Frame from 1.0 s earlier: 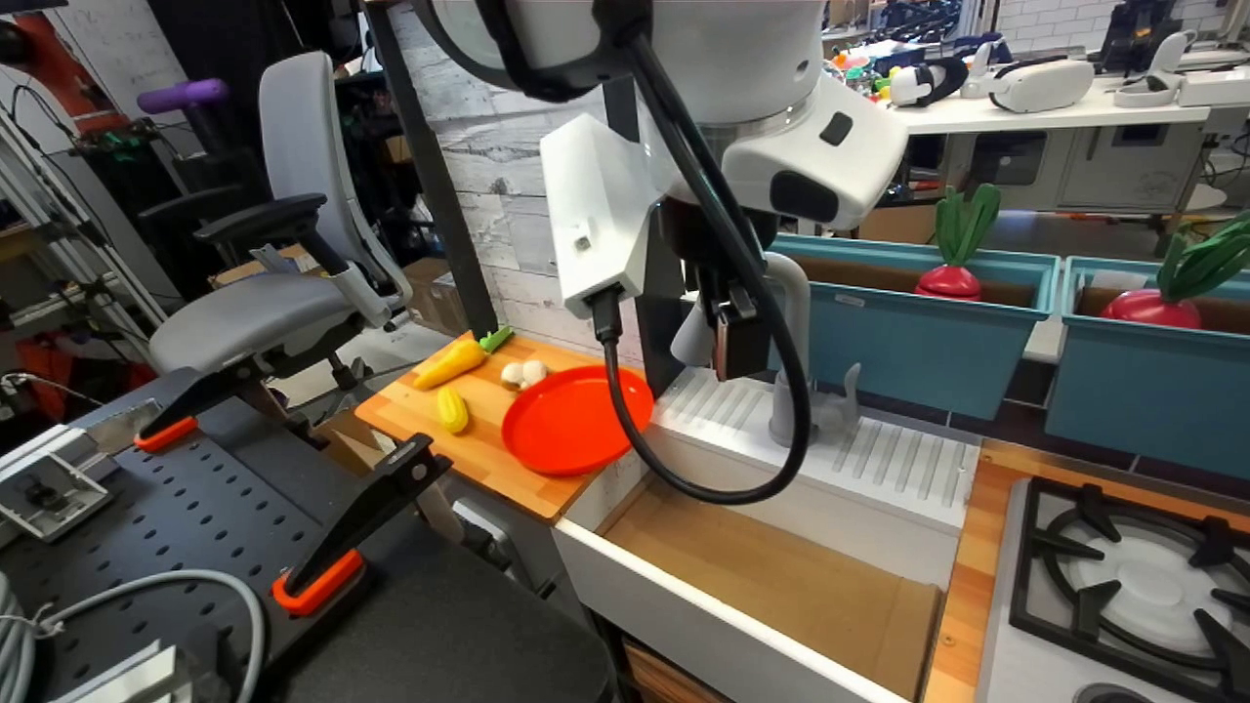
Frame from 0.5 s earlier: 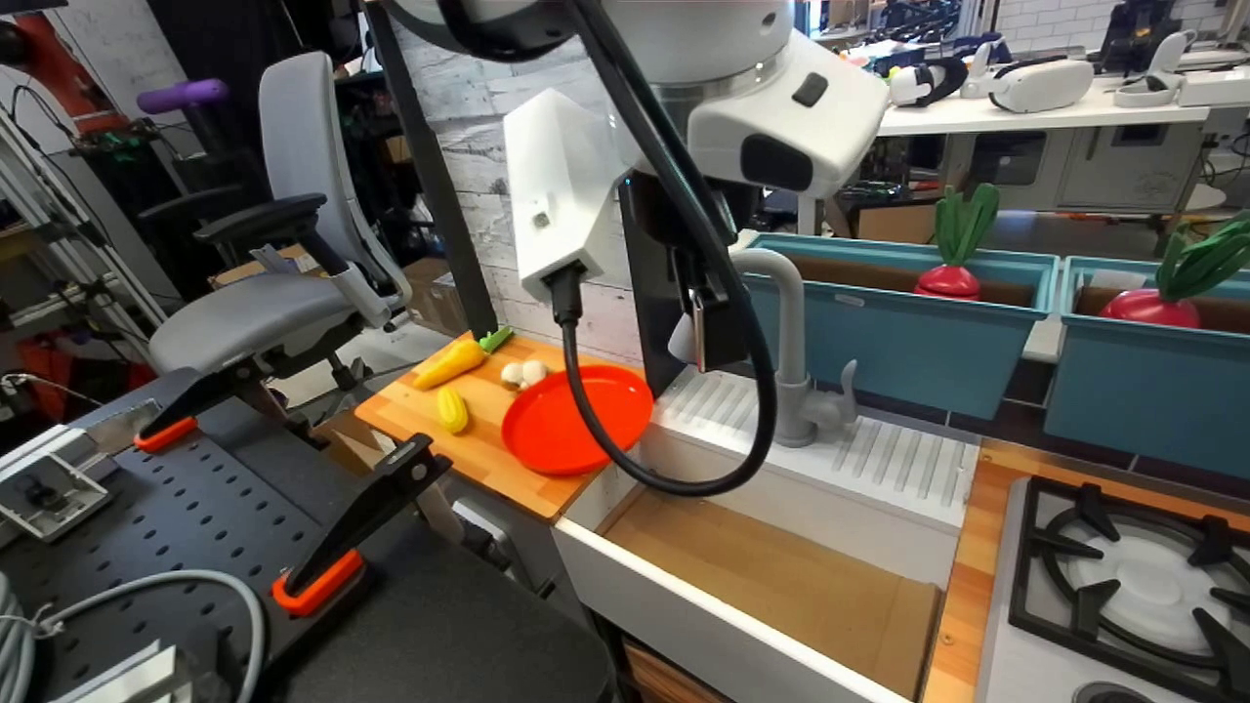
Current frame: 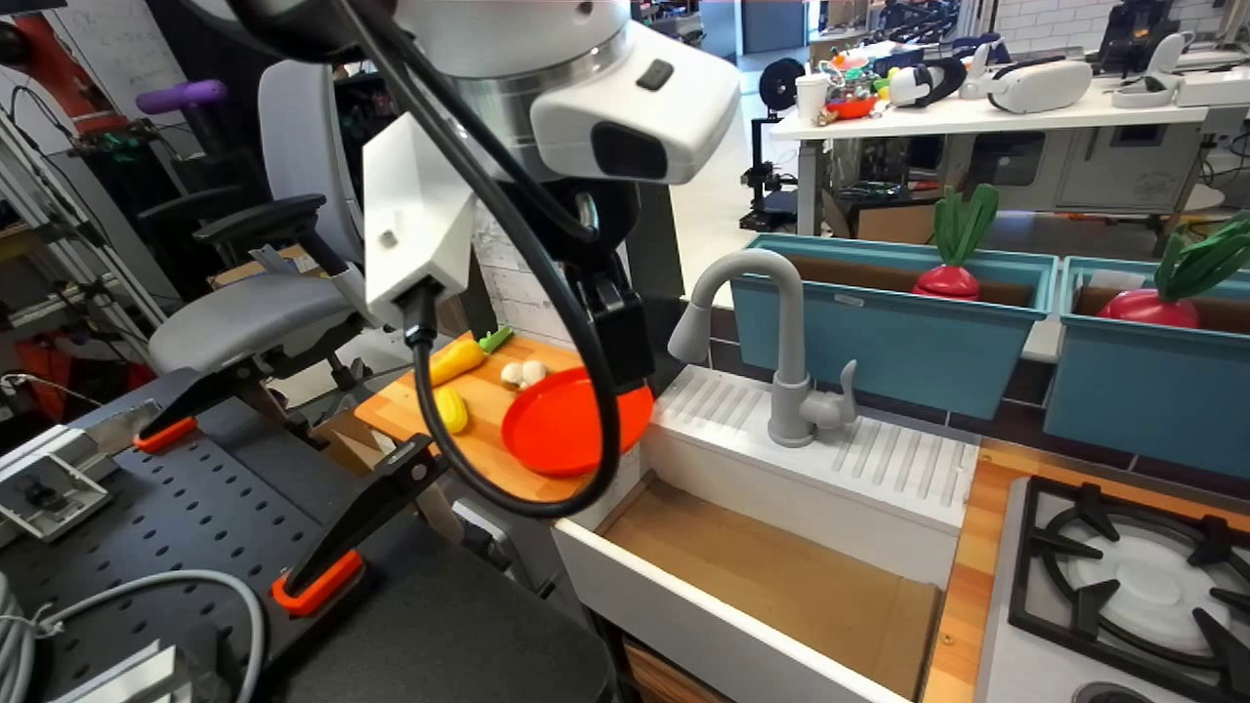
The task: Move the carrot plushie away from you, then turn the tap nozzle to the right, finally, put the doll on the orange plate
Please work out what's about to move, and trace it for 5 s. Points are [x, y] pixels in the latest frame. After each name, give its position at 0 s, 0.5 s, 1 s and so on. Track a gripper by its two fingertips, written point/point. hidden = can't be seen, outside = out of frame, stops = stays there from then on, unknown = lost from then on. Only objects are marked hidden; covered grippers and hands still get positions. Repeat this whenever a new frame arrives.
orange plate: [578, 418] [578, 418] [578, 418] [578, 418] [578, 418] [578, 418] [578, 418] [578, 418] [574, 415] [543, 396] [544, 397]
gripper: [626, 385]/[590, 307] [567, 338]/[532, 283] [502, 344]/[469, 302] [493, 338]/[463, 302] [515, 359]/[489, 327] [536, 368]/[514, 340] [535, 360]/[526, 349] [538, 367]/[529, 356] [543, 376]/[522, 355] [539, 369]/[532, 362] [538, 366]/[535, 363]

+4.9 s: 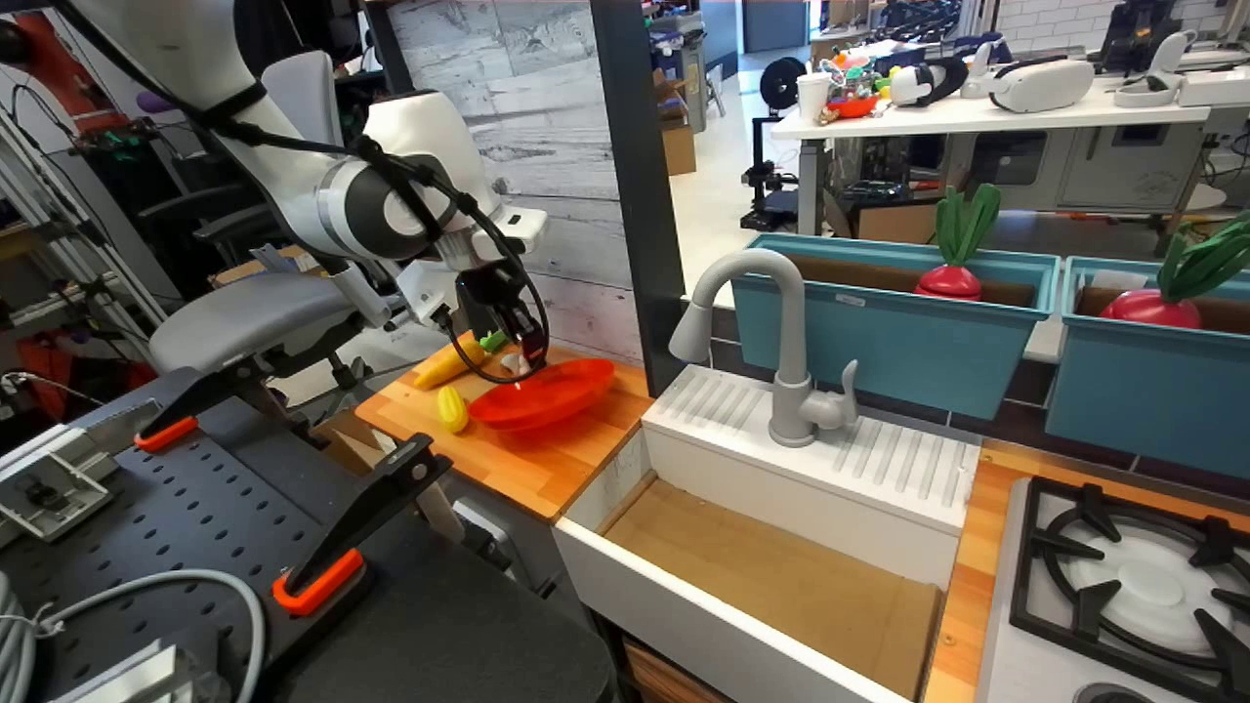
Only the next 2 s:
small white plush doll: [522, 363] [526, 348] [541, 348] [545, 379] [547, 398]
gripper: [538, 367]/[535, 363] [543, 351]/[540, 348] [560, 350]/[557, 346] [563, 394]/[558, 385] [567, 405]/[549, 375]

